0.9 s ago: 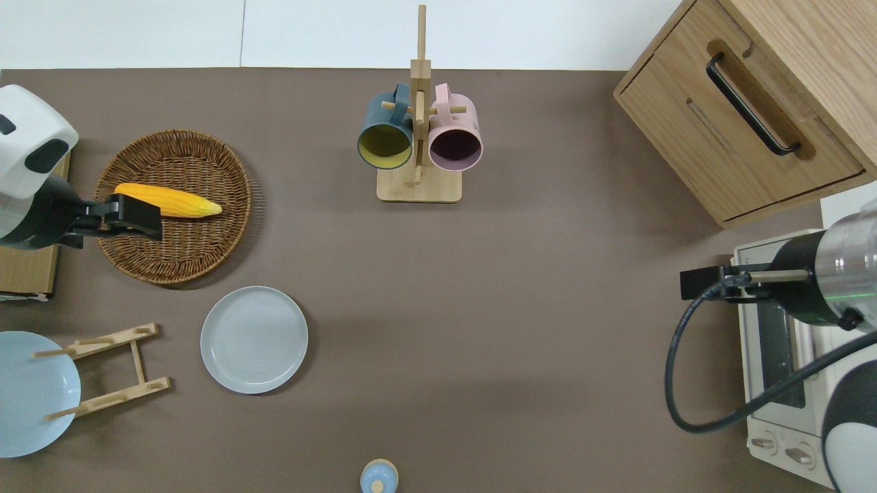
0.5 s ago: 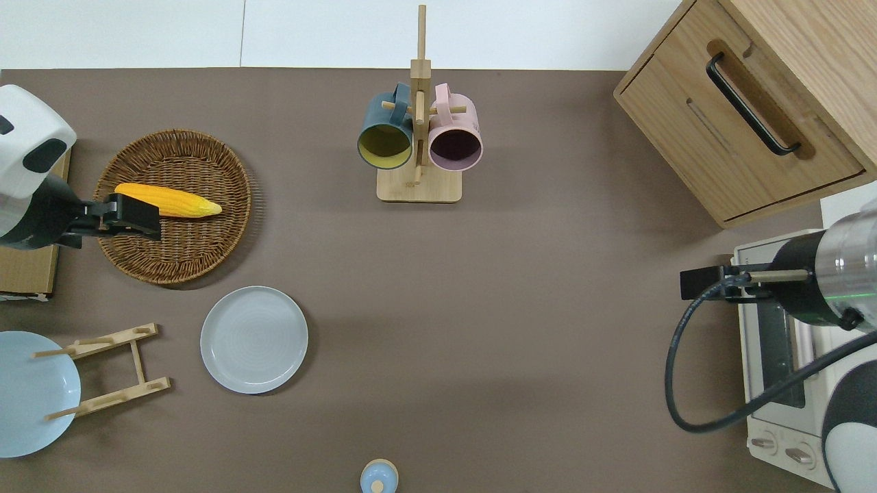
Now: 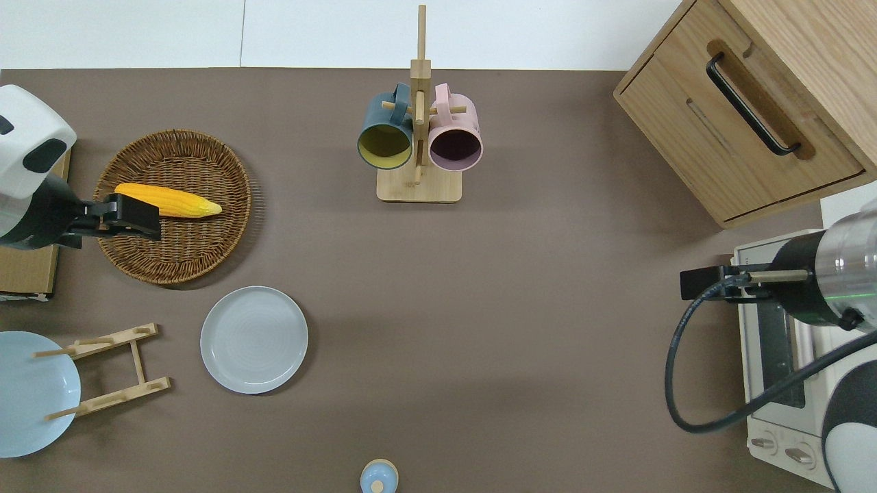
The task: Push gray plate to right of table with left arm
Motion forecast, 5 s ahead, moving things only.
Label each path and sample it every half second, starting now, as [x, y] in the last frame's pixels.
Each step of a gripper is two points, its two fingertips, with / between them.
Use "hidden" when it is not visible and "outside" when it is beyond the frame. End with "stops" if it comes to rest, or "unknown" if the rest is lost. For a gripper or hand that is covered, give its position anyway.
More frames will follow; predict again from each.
gray plate: [254, 340] [254, 340] [254, 340] [254, 340] [254, 340] [254, 340] [254, 341] [255, 343] [288, 344] [347, 349] [410, 354]
robot's left gripper: [156, 234]/[83, 242] [158, 237]/[86, 246] [183, 257]/[120, 267] [203, 303]/[147, 310] [216, 335]/[167, 340] [222, 349]/[177, 354] [218, 355]/[195, 358] [209, 355]/[207, 355] [234, 355]/[233, 356] [289, 362]/[287, 362] [364, 371]/[363, 372]

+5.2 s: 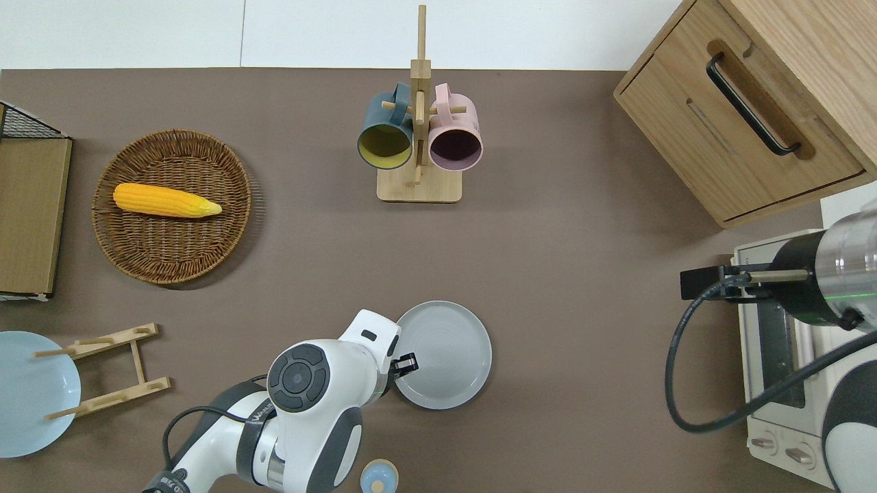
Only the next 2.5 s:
gray plate: [440, 355] [453, 352] [508, 353] stops
robot's left gripper: [388, 374]/[386, 374] [436, 377]/[435, 378] [464, 376]/[462, 376] [480, 368]/[463, 376] [464, 345]/[424, 370] [326, 287]/[277, 309]

